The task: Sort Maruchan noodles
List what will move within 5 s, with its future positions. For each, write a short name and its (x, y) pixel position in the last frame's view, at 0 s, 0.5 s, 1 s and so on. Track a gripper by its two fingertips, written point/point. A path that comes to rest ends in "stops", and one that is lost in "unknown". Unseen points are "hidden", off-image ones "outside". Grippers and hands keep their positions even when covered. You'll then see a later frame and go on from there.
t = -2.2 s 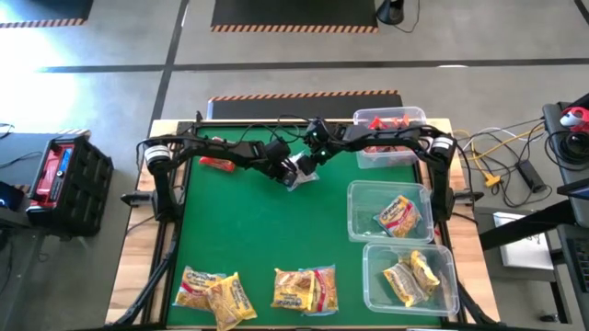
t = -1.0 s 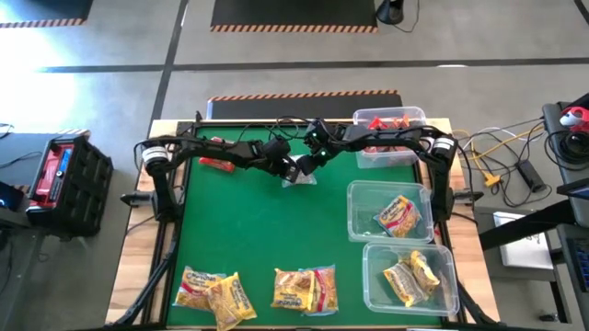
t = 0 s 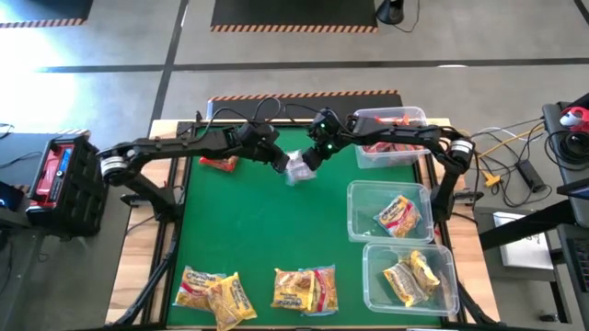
white-backed noodle packet: (299, 166) (314, 165) (315, 164) (314, 163) (309, 163) (300, 168) (298, 169) (299, 169) (299, 170) (297, 170) (294, 172)
robot's left gripper: (287, 158)/(289, 159) (286, 160)/(288, 161) (308, 162)/(309, 163) (302, 159)/(303, 159) (292, 159)/(293, 160) (279, 171)/(281, 172) (279, 172)/(281, 173) (279, 172)/(281, 173) stops
robot's right gripper: (304, 161)/(305, 160) (307, 159)/(307, 159) (319, 162)/(323, 159) (315, 162)/(321, 160) (309, 162)/(316, 161) (308, 169)/(314, 168) (309, 165)/(316, 163) (307, 162)/(315, 158) (303, 169)/(311, 166) (306, 161)/(313, 159) (300, 166)/(306, 164)

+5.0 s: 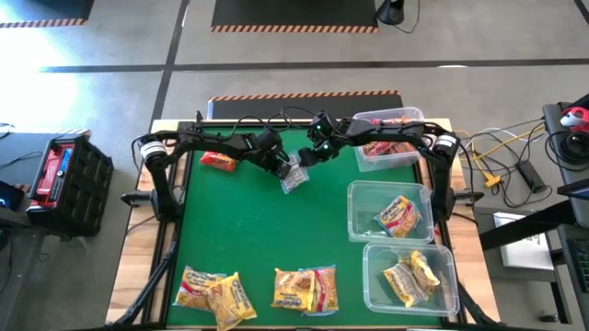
robot's right gripper: (300, 166)/(306, 164) (300, 167)/(306, 165) (303, 161)/(309, 159) (301, 170)/(306, 168) (293, 180)/(298, 179) (290, 178)/(295, 177) (288, 176)/(294, 175) stops

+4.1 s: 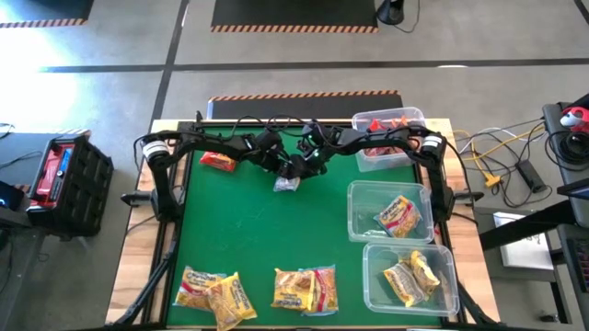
white-backed noodle packet: (287, 176) (287, 175) (288, 175) (289, 175) (291, 176) (293, 177) (294, 176) (294, 174) (297, 169) (324, 178) (356, 192)
robot's left gripper: (283, 177)/(284, 178) (283, 177)/(285, 178) (284, 178)/(285, 178) (284, 179)/(285, 179) (285, 179)/(286, 179) (284, 173)/(285, 174) (277, 172)/(278, 172) (269, 174)/(270, 175) stops
robot's right gripper: (287, 176)/(296, 177) (287, 175)/(294, 176) (286, 175)/(294, 176) (289, 173)/(297, 173) (291, 174)/(297, 173) (293, 174)/(298, 173) (295, 174)/(299, 173) (296, 173)/(298, 173) (300, 167)/(302, 167) (313, 163)/(314, 163) (346, 194)/(347, 195)

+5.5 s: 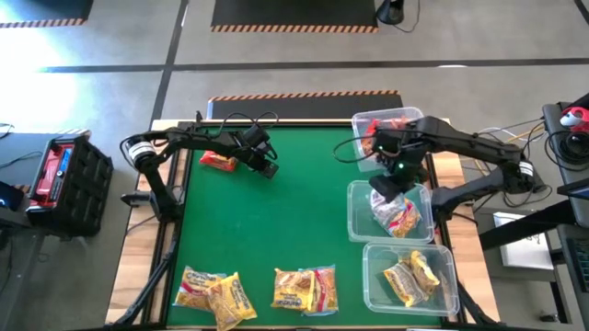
white-backed noodle packet: (388, 205) (396, 209) (396, 212) (377, 215) stops
yellow noodle packet: (294, 290) (294, 290) (294, 290) (294, 290) (294, 290) (294, 290) (294, 290) (294, 290) (294, 289) (296, 286) (295, 275)
robot's left gripper: (269, 172)/(270, 173) (269, 173)/(271, 174) (270, 173)/(271, 174) (272, 171)/(274, 172) (278, 166)/(279, 167) (294, 178)/(296, 178) (290, 217)/(292, 217) (277, 267)/(279, 268) (276, 290)/(280, 292) (291, 316)/(297, 320) (297, 280)/(304, 283)
robot's right gripper: (388, 202)/(392, 200) (395, 201)/(398, 199) (401, 211)/(404, 209) (391, 209)/(398, 206) (358, 164)/(364, 160) (329, 128)/(335, 121) (329, 131)/(335, 123) (323, 177)/(326, 170) (330, 230)/(332, 224) (334, 247)/(335, 240) (322, 243)/(323, 236)

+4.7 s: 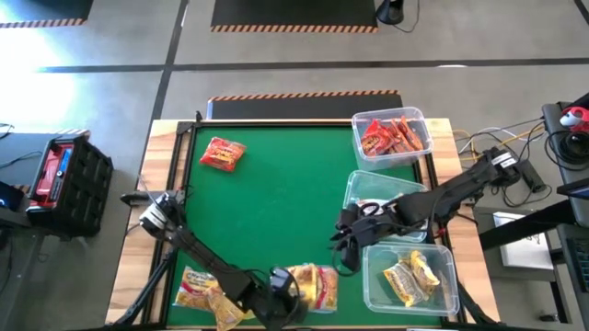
yellow noodle packet: (297, 285) (293, 269) (290, 252) (288, 246) (287, 246) (287, 246) (289, 246) (288, 247) (294, 252) (299, 257) (300, 256)
pink-striped yellow noodle packet: (319, 289) (321, 287) (322, 286) (322, 285) (322, 285) (322, 285) (322, 285) (322, 285) (327, 286) (331, 288) (331, 288)
robot's left gripper: (299, 305)/(305, 308) (298, 264)/(305, 267) (273, 257)/(280, 258) (264, 260)/(271, 260) (272, 263)/(278, 262) (270, 250)/(277, 249) (259, 243)/(266, 242) (261, 243)/(267, 243) (274, 258)/(281, 259) (285, 269)/(292, 271) (293, 263)/(299, 264)
robot's right gripper: (329, 246)/(330, 240) (316, 242)/(318, 235) (318, 240)/(320, 233) (306, 215)/(308, 209) (320, 218)/(322, 212) (305, 228)/(307, 222) (304, 243)/(306, 237) stops

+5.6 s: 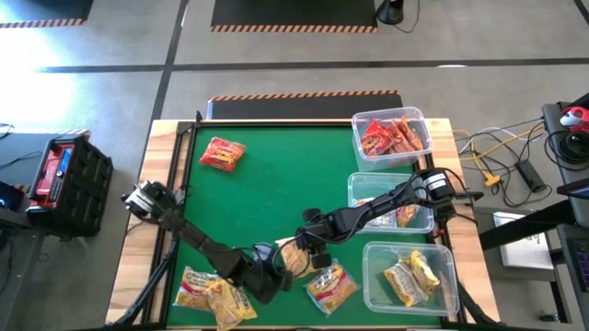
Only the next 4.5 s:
yellow noodle packet: (299, 257) (301, 257) (294, 243) stops
robot's left gripper: (280, 274)/(287, 276) (268, 269)/(274, 269) (272, 256)/(278, 256) (276, 254)/(281, 255) (262, 247)/(267, 248) (268, 243)/(272, 242) (274, 245)/(277, 245) (275, 243)/(281, 244) (281, 245)/(288, 246) (279, 248)/(287, 249)
robot's right gripper: (308, 244)/(307, 238) (310, 243)/(309, 239) (303, 233)/(303, 230) stops

